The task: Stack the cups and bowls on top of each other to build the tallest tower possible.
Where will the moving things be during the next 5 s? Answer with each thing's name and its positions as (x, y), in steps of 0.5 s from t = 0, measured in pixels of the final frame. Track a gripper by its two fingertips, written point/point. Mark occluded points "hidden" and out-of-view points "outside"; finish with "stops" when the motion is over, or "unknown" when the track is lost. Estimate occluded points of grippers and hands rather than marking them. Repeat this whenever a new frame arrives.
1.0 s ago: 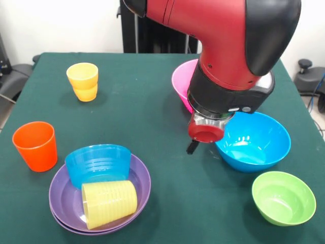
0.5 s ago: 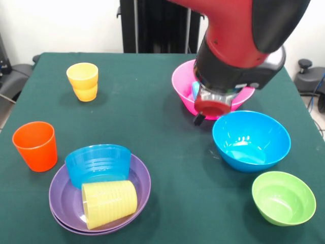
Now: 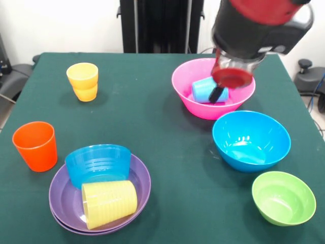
gripper: (208, 99)/(210, 80) (235, 78)/(236, 59) (230, 83)/(230, 68) (212, 89)/(213, 74) (205, 85)/(207, 71) (203, 85)/(205, 71) (181, 92)/(185, 77) (164, 101)/(169, 86) (173, 105)/(177, 90) (182, 105)/(186, 90) (188, 107)/(192, 93)

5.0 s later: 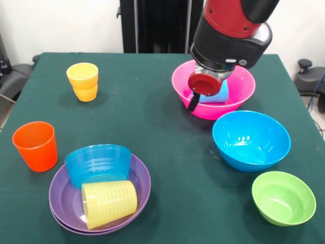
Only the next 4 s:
gripper: (188, 107)/(192, 93) (196, 108)/(201, 94) (202, 113)/(206, 99) (198, 112)/(200, 103) (197, 107)/(197, 107) (195, 106)/(195, 106) (189, 97)/(189, 97) (182, 88)/(182, 88) (180, 93)/(183, 84)

